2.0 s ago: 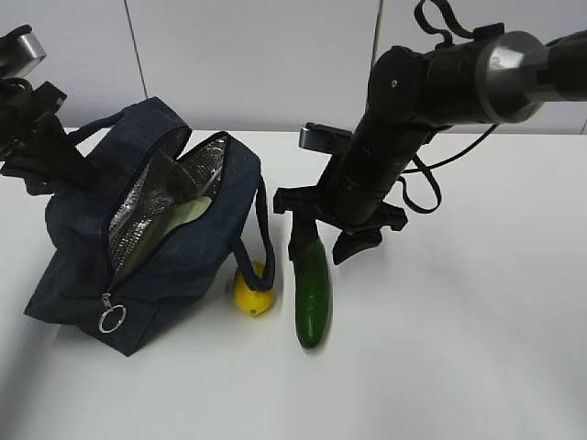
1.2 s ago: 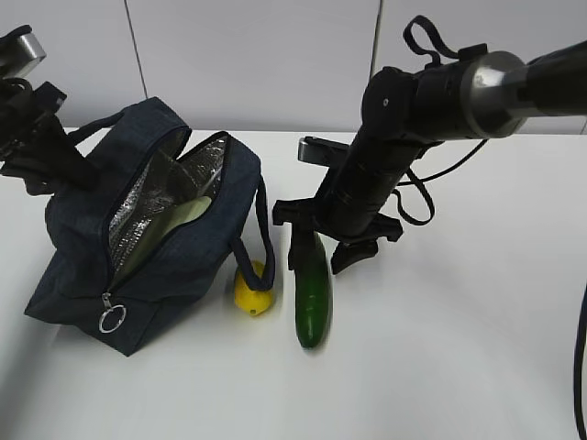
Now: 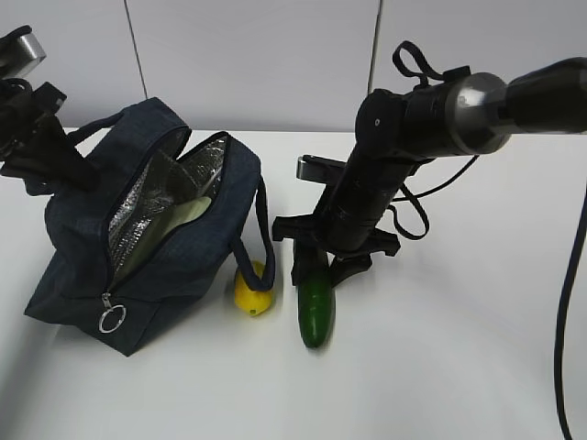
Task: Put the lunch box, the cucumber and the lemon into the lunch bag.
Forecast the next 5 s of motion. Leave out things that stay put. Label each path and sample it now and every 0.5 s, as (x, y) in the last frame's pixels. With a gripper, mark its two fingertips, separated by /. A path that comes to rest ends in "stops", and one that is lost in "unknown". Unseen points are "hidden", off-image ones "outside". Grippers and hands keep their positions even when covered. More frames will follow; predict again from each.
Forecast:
navy lunch bag: (145, 229) (145, 229) (145, 229) (144, 229) (144, 229) (147, 228) (148, 227) (148, 227) (137, 226) (110, 227) (91, 235)
green cucumber: (315, 290) (320, 299) (297, 243) (233, 165) (196, 165) (182, 198) hidden hidden hidden hidden hidden
robot's left gripper: (85, 186)/(86, 186) (85, 186)/(86, 186) (84, 187)/(85, 186) (84, 187)/(84, 187) (84, 187)/(85, 186) (95, 176)/(95, 176) (98, 174)/(98, 173) (98, 173)/(99, 173) (87, 172)/(87, 172) (40, 189)/(40, 189) (8, 208)/(8, 207)
robot's right gripper: (299, 277)/(327, 281) (303, 289)/(332, 292) (302, 240)/(331, 243) (214, 146)/(241, 164) (193, 136)/(216, 157) (175, 174)/(197, 194) (177, 175)/(202, 198) (172, 174)/(201, 199) (183, 160)/(214, 180) (226, 190)/(261, 199) (271, 234)/(308, 237)

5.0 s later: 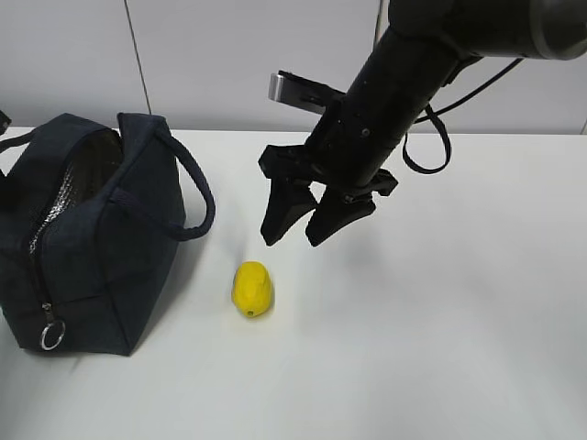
yellow lemon: (251, 289) (251, 289) (251, 289) (251, 289) (251, 289) (252, 289) (254, 288) (258, 289) (258, 289) (265, 295) (269, 255)
robot's right gripper: (272, 235)/(309, 237) (267, 225)/(304, 228) (265, 252)/(303, 249) (243, 264)/(281, 263) (231, 273)/(269, 271) (235, 285)/(273, 283) (237, 286)/(274, 283) (242, 295)/(277, 292) (245, 295)/(276, 292) (255, 304)/(285, 300) (261, 266)/(293, 261)

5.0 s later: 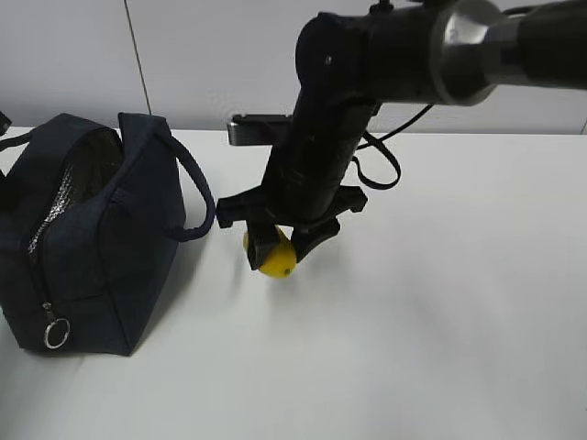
navy lunch bag: (90, 236) (91, 235) (98, 230) (110, 225) (116, 225) stops
yellow lemon: (270, 251) (150, 163) (124, 121) (121, 151) (125, 160) (122, 219) (112, 228) (112, 233) stops
pale green lunch box: hidden hidden hidden hidden (144, 229) (154, 232) stops
robot's left gripper: (7, 208)/(7, 207) (17, 203)/(17, 203) (38, 189)/(39, 189) (56, 171)/(56, 171) stops
robot's right gripper: (260, 261)/(292, 256) (136, 174)/(173, 183) (113, 114)/(149, 128) (106, 150)/(137, 166) (114, 161)/(147, 175) (114, 168)/(160, 182) (140, 160)/(182, 180) (157, 139)/(198, 157) (214, 159)/(258, 164) (212, 132)/(256, 139) (207, 174)/(248, 183)

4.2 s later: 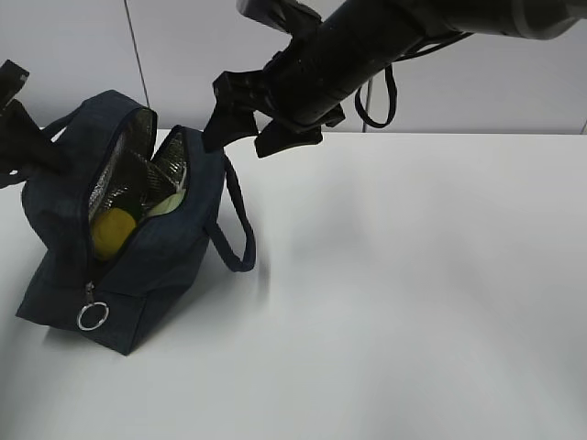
navy lunch bag: (120, 225) (120, 225) (120, 225) (120, 225) (123, 225) (126, 225) (193, 224) (267, 221) (304, 218) (310, 217) (317, 219)
yellow lemon: (112, 234) (112, 234) (112, 234) (112, 234) (114, 233) (116, 233) (182, 235) (254, 232) (286, 228) hidden hidden
pale green lunch box: (153, 231) (153, 231) (153, 231) (153, 231) (157, 231) (160, 231) (218, 231) (278, 231) (305, 227) (311, 223) (320, 221)
robot's left gripper: (58, 169)/(58, 169) (58, 169)/(58, 169) (58, 169)/(58, 169) (58, 169)/(58, 169) (59, 167)/(59, 167) (64, 168)/(64, 168) (147, 156)/(147, 155) (221, 149)/(221, 149) (245, 162)/(246, 162) (250, 160)/(250, 159) (249, 160)/(251, 158)
robot's right gripper: (214, 143)/(258, 149) (209, 151)/(251, 160) (203, 191)/(244, 202) (194, 192)/(234, 206) (206, 197)/(224, 203) (219, 199)/(219, 200) (281, 178)/(282, 178) (348, 173)/(348, 173) (369, 155)/(369, 155) (362, 153)/(362, 153) (333, 153)/(374, 137)

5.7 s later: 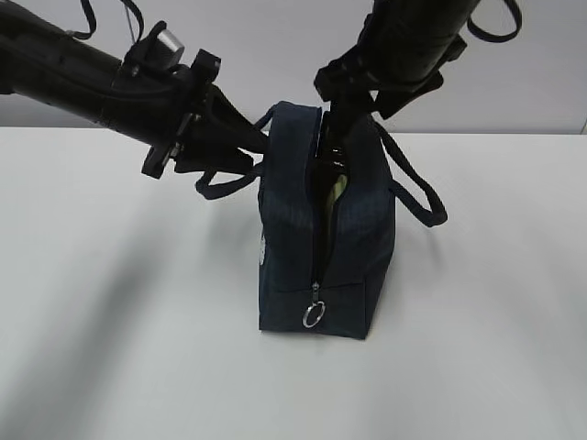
robot's left gripper: (250, 161)/(262, 144) (233, 127)/(247, 112) (160, 102)/(181, 95) (139, 77)/(161, 76) (78, 62)/(100, 62) (8, 75)/(26, 75) outside/(1, 100) outside outside outside outside
robot's right gripper: (342, 125)/(380, 112) (365, 66)/(409, 53) (393, 69)/(439, 55) (410, 30)/(449, 22) (466, 66)/(506, 55) (452, 139)/(489, 127) (397, 171)/(432, 160) (352, 255)/(385, 239) (383, 324)/(412, 299) (517, 417)/(541, 382) (471, 324)/(503, 299)

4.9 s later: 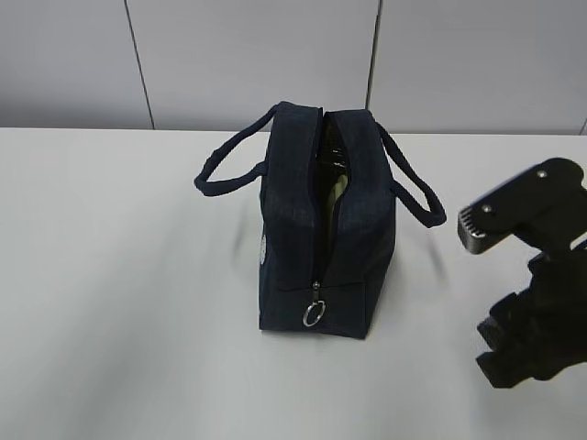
robot's right gripper: (491, 337)/(523, 312) (399, 329)/(429, 303) (340, 342)/(369, 321) (311, 346)/(340, 331) (297, 341)/(329, 330) (292, 337)/(326, 328) (284, 323)/(318, 316) (279, 319)/(313, 311) (283, 315)/(306, 310) (288, 314)/(302, 311) (294, 312)/(296, 312)

